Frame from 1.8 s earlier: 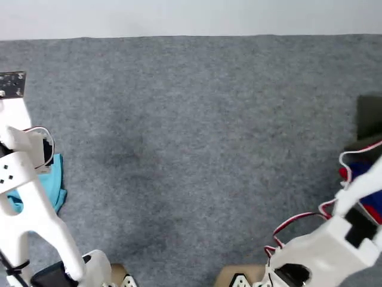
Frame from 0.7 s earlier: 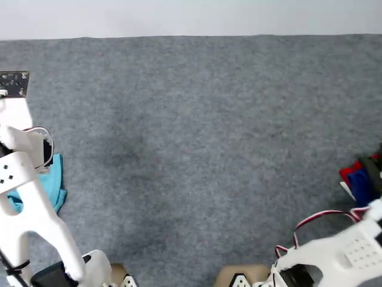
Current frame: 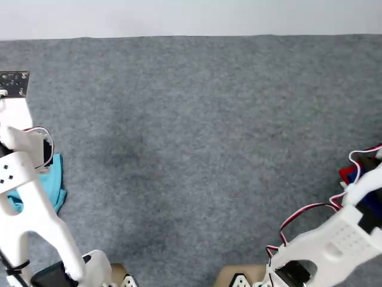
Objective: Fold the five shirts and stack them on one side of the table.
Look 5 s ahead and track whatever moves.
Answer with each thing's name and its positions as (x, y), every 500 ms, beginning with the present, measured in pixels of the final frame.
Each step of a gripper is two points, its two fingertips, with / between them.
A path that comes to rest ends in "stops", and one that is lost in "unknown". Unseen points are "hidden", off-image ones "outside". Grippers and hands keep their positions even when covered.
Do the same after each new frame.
dark olive shirt: (377, 169) (377, 171) (377, 173) (377, 173) (376, 174) (375, 174) (367, 179) stops
left gripper: (40, 157)/(36, 155) (40, 157)/(36, 155) (43, 155)/(39, 154) (54, 152)/(51, 151) stops
right gripper: outside (369, 166)/(373, 167) (374, 164)/(377, 165) (377, 162)/(381, 163) (372, 164)/(376, 165) (363, 166)/(367, 167) (349, 170)/(352, 172) outside outside outside outside

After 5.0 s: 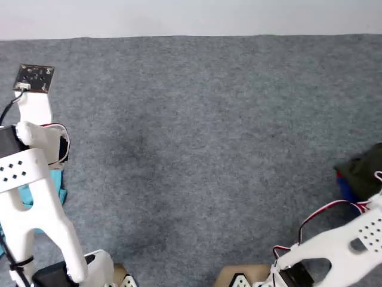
left gripper: (56, 153)/(53, 152) (56, 154)/(52, 153) (55, 155)/(51, 154) (55, 155)/(51, 154) (55, 155)/(51, 154) (36, 165)/(30, 163) (47, 171)/(32, 167) (60, 172)/(39, 165) (70, 167)/(48, 157) (66, 156)/(48, 148) (56, 135)/(50, 132)
right gripper: outside outside (370, 161)/(380, 165) outside (368, 151)/(377, 153) (324, 145)/(329, 146) (316, 165)/(320, 166) (311, 176)/(315, 178) stops

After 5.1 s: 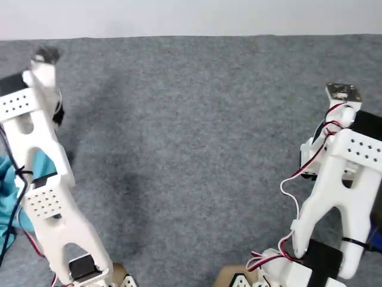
teal T-shirt: (25, 189) (71, 178) (117, 168) (155, 159) (158, 162) (160, 163) stops
left gripper: (54, 131)/(51, 129) (110, 132)/(106, 130) (165, 134)/(161, 131) (203, 133)/(197, 130) (175, 124)/(159, 118) (145, 120)/(122, 113) (111, 137)/(91, 133) (97, 144)/(78, 140) (98, 148)/(80, 143) (98, 150)/(81, 145) (115, 162)/(100, 156)
right gripper: (311, 176)/(315, 178) (311, 174)/(316, 176) (312, 173)/(316, 174) (307, 171)/(311, 172) (281, 171)/(286, 171) (254, 167)/(260, 165) (222, 141)/(234, 139) (207, 132)/(221, 129) (206, 139)/(220, 135) (212, 143)/(220, 140) (235, 133)/(239, 132)

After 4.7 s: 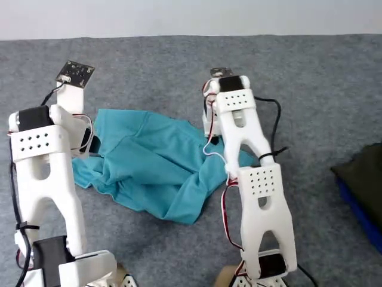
teal T-shirt: (160, 163) (163, 159) (167, 156) (168, 154) (168, 154) (168, 149) stops
left gripper: (98, 149)/(81, 145) (126, 171)/(112, 164) (154, 193)/(142, 182) (166, 209)/(155, 196) (166, 215)/(156, 203) (157, 176)/(153, 171) (142, 158)/(135, 150) (127, 146)/(113, 133) (152, 170)/(139, 155) (159, 173)/(148, 161) (155, 166)/(152, 163)
right gripper: (215, 142)/(220, 141) (248, 128)/(252, 127) (280, 113)/(284, 113) (292, 107)/(297, 108) (292, 107)/(297, 108) (292, 107)/(297, 108) (284, 106)/(288, 107) (273, 106)/(278, 106) stops

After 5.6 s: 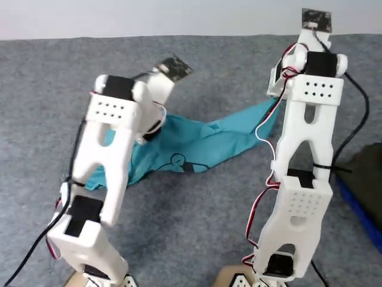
teal T-shirt: (168, 143) (169, 136) (162, 118) (181, 108) (192, 151) (196, 198) (201, 228) (206, 213) (209, 165) (208, 151) (199, 138)
left gripper: (149, 137)/(146, 134) (121, 126)/(116, 123) (94, 90)/(90, 88) (74, 63)/(69, 64) (11, 85)/(22, 98) (3, 142)/(6, 153) (10, 184)/(15, 194) (39, 164)/(46, 174) (62, 112)/(67, 120) (78, 100)/(82, 108) (85, 66)/(91, 73)
right gripper: (276, 99)/(280, 99) (297, 97)/(301, 98) (303, 74)/(308, 74) (347, 36)/(359, 39) (380, 83)/(381, 87) (381, 176)/(381, 181) (381, 212)/(381, 217) (381, 165)/(381, 170) (353, 63)/(360, 65) (324, 25)/(332, 26) (303, 25)/(310, 25)

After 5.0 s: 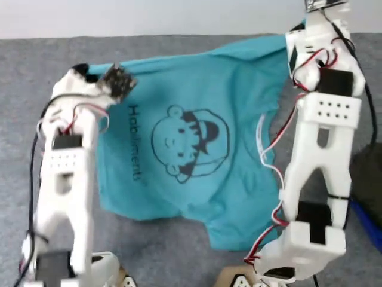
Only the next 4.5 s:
teal T-shirt: (199, 138) (195, 124) (194, 122) (193, 126) (193, 149) (192, 160) stops
left gripper: (85, 66)/(91, 73) (93, 48)/(98, 54) (99, 45)/(104, 51) (104, 54)/(108, 59) (110, 110)/(108, 107) (108, 137)/(105, 134) (111, 147)/(108, 143) (111, 146)/(107, 142) (104, 141)/(101, 137) (86, 134)/(81, 127)
right gripper: (303, 25)/(310, 25) (285, 25)/(292, 25) (286, 30)/(293, 30) (285, 45)/(292, 44) (277, 94)/(282, 94) (267, 146)/(272, 145) (255, 191)/(260, 190) (252, 205)/(257, 203) (250, 203)/(258, 200) (248, 185)/(257, 182)

